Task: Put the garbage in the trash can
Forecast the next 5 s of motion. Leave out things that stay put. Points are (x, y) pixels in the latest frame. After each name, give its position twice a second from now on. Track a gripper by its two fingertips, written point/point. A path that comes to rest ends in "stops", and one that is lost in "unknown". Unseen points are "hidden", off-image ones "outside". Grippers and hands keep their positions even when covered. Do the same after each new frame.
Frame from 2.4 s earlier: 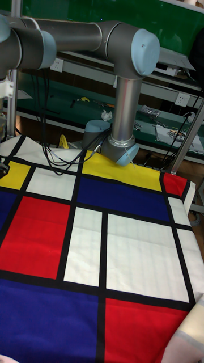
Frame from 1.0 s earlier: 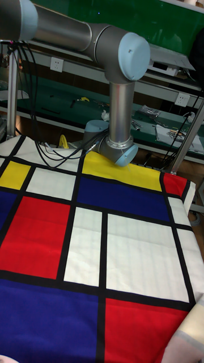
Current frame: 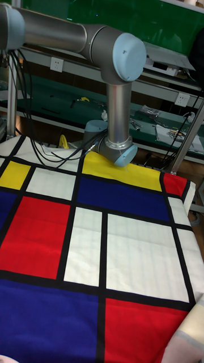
black two-finger gripper: outside outside outside outside outside (22, 201)/(25, 201) (13, 201)/(15, 202) (2, 202)/(3, 203) outside outside (22, 212)/(25, 213)

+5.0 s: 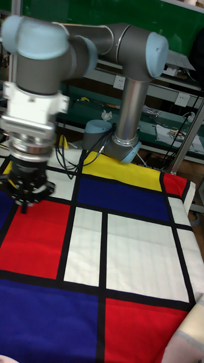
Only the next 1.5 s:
black two-finger gripper: (22, 212)/(25, 213) (31, 216)/(34, 216) (40, 219)/(43, 220) (49, 223)/(52, 223)

